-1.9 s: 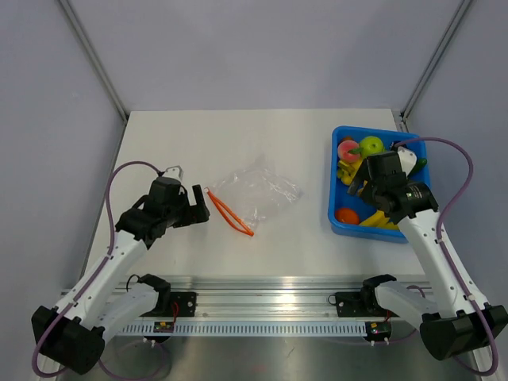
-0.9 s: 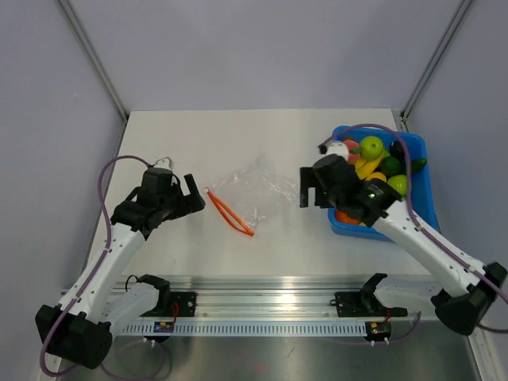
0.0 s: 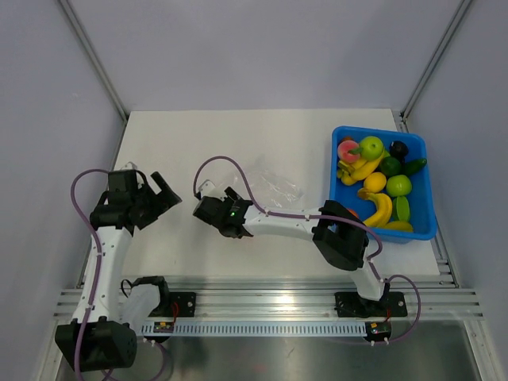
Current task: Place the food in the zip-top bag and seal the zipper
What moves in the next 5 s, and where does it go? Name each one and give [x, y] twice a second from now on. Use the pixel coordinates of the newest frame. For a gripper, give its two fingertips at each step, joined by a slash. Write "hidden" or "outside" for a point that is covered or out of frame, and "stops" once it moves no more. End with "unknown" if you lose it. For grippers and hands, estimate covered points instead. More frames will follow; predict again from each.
clear zip-top bag with orange zipper: [253, 195] [256, 193] [246, 187] [249, 195] [239, 190] [237, 195] [243, 201] [245, 200] [246, 200] [244, 205] [245, 206]
orange persimmon: [346, 217] hidden hidden hidden hidden hidden hidden [346, 217] [346, 217] [346, 214] [346, 203]
robot's left gripper: [157, 216]/[179, 199] [170, 212]/[191, 197] [203, 207]/[219, 197] [213, 205]/[223, 198] [211, 186]/[211, 186] [222, 178]/[222, 178] [240, 192]/[240, 192] [250, 189]/[250, 189] [251, 189]/[251, 189] [251, 195]/[251, 195] [254, 196]/[254, 196]
robot's right gripper: [232, 218]/[245, 205] [240, 200]/[240, 200] [239, 187]/[239, 187] [241, 194]/[241, 194] [245, 191]/[245, 191] [258, 203]/[260, 203] [288, 188]/[308, 195] [364, 179]/[385, 193] [367, 200]/[388, 215] [368, 205]/[388, 217] [377, 205]/[387, 212]

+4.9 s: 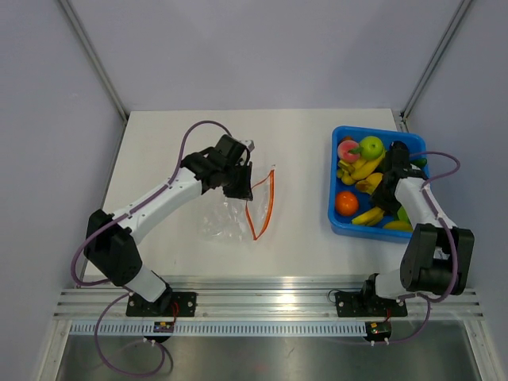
clear zip-top bag with orange zipper: [243, 207] [263, 201] [283, 191] [295, 195] [304, 200] [309, 205] [312, 205] [307, 199] [303, 180] [322, 183] [331, 192]
bunch of long yellow bananas: [374, 203] [382, 198] [384, 177] [368, 174] [344, 174] [334, 175] [336, 181] [336, 187] [340, 183] [360, 201] [366, 208]
robot's left gripper: [252, 198]/[252, 198] [278, 185]/[278, 185] [292, 181]/[292, 181] [309, 181]/[309, 181] [314, 180]/[314, 180] [320, 183]/[320, 183] [320, 178]/[320, 178] [321, 171]/[321, 171] [329, 160]/[329, 160] [337, 163]/[337, 163] [326, 169]/[326, 169]
robot's right gripper: [375, 207]/[385, 213] [387, 203]/[398, 211] [392, 180]/[402, 188] [380, 171]/[389, 178] [338, 170]/[347, 175] [340, 173]/[350, 177] [339, 178]/[349, 181] [335, 190]/[345, 192] [332, 190]/[350, 196] [347, 190]/[360, 197] [369, 194]/[387, 210]

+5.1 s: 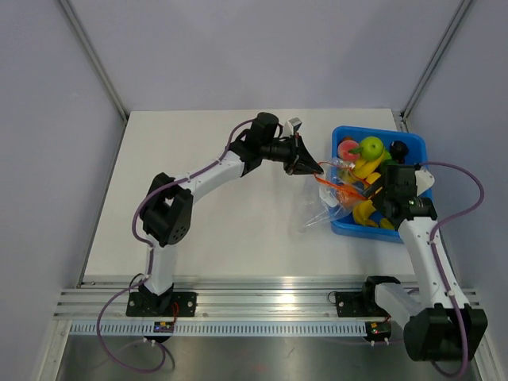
clear zip-top bag with orange zipper: [332, 194] [329, 194] [319, 191] [314, 190] [309, 191] [307, 192] stops
bunch of long yellow bananas: [367, 209] [371, 207] [372, 207] [372, 207] [375, 198] [379, 181] [383, 165] [360, 136] [326, 152] [319, 178] [304, 190]
robot's left gripper: [323, 171]/[323, 171] [317, 176]/[317, 176] [307, 176]/[307, 176] [303, 177]/[303, 177] [302, 174]/[302, 174] [301, 175]/[301, 175] [301, 173]/[301, 173] [302, 172]/[302, 172] [302, 172]/[302, 172] [303, 170]/[303, 170] [306, 167]/[306, 167]
robot's right gripper: [370, 194]/[388, 212] [368, 188]/[386, 206] [366, 171]/[385, 188] [376, 180]/[396, 198] [371, 193]/[389, 208] [386, 189]/[391, 194] [382, 160]/[388, 164] [363, 124]/[365, 126] [325, 144]/[326, 146] [318, 174]/[320, 176] [313, 172]/[323, 179]

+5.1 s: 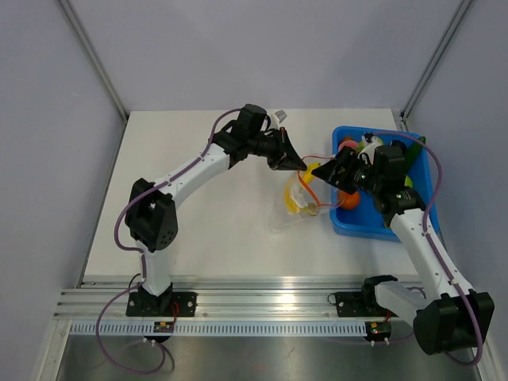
clear zip-top bag with orange zipper: [304, 194] [303, 188] [301, 187] [296, 183] stops
bunch of long yellow bananas: [302, 191] [292, 196] [291, 197] [288, 195] [288, 195] [288, 196] stops
orange persimmon: [348, 198] [348, 198] [348, 198] [348, 198] [347, 198] [349, 195] [357, 185] [343, 185] [316, 189] [296, 187] [297, 192]
robot's left gripper: [306, 167]/[306, 167] [306, 167]/[306, 167] [296, 168]/[296, 168] [288, 164]/[288, 164] stops
robot's right gripper: [313, 172]/[326, 179] [333, 181]/[350, 188] [335, 188]/[335, 188] [339, 170]/[364, 181] [344, 198]/[367, 212] [340, 195]/[360, 208] [352, 186]/[369, 197] [342, 166]/[359, 174] [297, 171]/[317, 175] [312, 161]/[338, 166] [345, 173]/[372, 176]

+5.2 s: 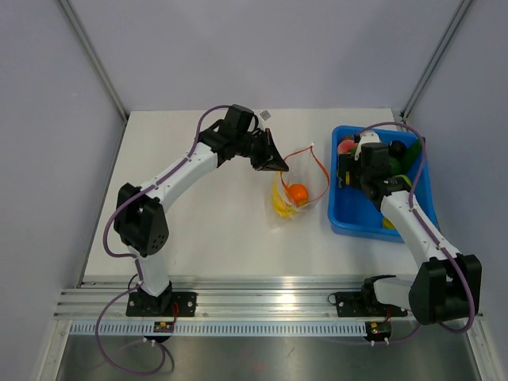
bunch of short yellow bananas with thick stem: [361, 168] [361, 168] [361, 168] [360, 178] [367, 180] [368, 177] [344, 152] [321, 147] [306, 154] [304, 168] [306, 162]
robot's right gripper: [342, 178]/[368, 176] [339, 181]/[361, 173] [342, 173]/[353, 168] [345, 179]/[355, 175] [356, 172]/[366, 172] [359, 166]/[369, 169] [348, 135]/[355, 138] [328, 126]/[331, 130] [321, 142]/[322, 147] [320, 156]/[322, 160] [322, 148]/[324, 152]

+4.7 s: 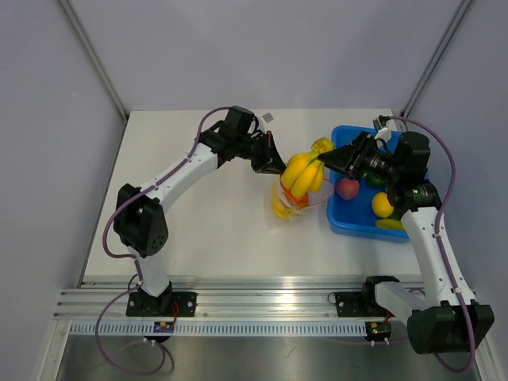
bunch of short yellow bananas with thick stem: [305, 170] [306, 160] [304, 172] [303, 173] [307, 168] [307, 166] [309, 170] [309, 177] [302, 182] [300, 183] [302, 187]
robot's right gripper: [320, 157]/[323, 161] [323, 147]/[325, 151] [320, 160]/[321, 163] [319, 157]/[320, 160] [324, 153]/[324, 157] [325, 150]/[325, 153] [325, 154]/[325, 159] [326, 166]/[329, 169] [303, 175]/[307, 176] [303, 170]/[308, 169] [308, 174]/[322, 170]

